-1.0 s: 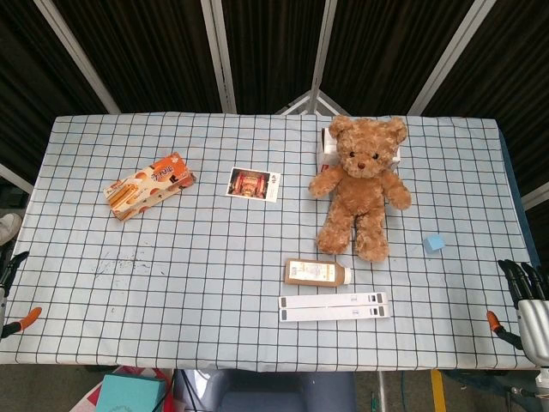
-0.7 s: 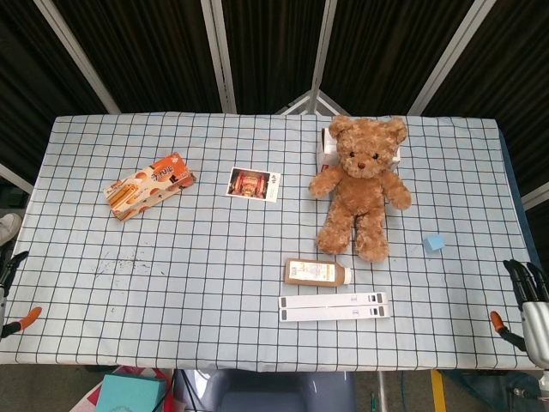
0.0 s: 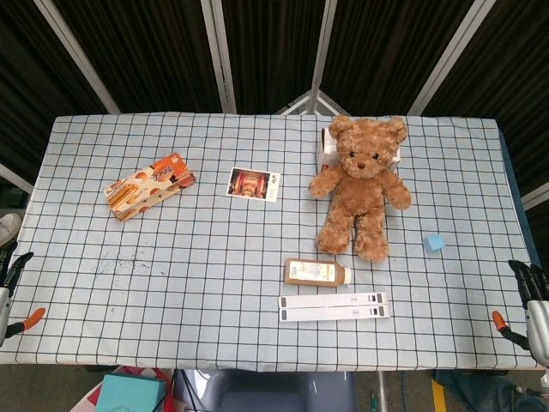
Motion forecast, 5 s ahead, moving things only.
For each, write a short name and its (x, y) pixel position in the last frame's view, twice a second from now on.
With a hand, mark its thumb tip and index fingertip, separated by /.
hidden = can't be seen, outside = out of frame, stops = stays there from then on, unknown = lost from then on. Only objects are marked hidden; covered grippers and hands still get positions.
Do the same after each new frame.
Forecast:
left robot hand: (44, 310)/(33, 253) (35, 307)/(21, 251) (29, 305)/(0, 251) (33, 304)/(18, 248) (32, 302)/(15, 246) (32, 302)/(16, 246) (27, 301)/(0, 247) stops
right robot hand: (495, 312)/(510, 261) (464, 279)/(486, 229) (417, 237)/(432, 198) (400, 209)/(411, 183) (390, 204)/(400, 176) (392, 202)/(400, 181) (392, 198)/(400, 179) (393, 198)/(401, 178) (399, 200)/(406, 180) stops

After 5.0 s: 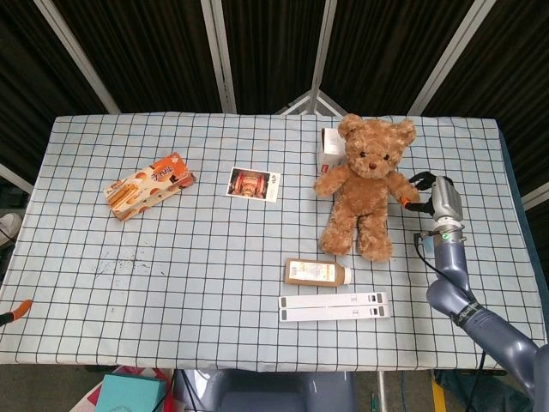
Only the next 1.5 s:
left robot hand: (31, 301)/(0, 247) (29, 301)/(0, 247) (34, 303)/(18, 247) (37, 306)/(23, 249)
right robot hand: (402, 199)/(409, 180) (404, 208)/(425, 168) (444, 243)/(465, 197) (469, 290)/(479, 239)

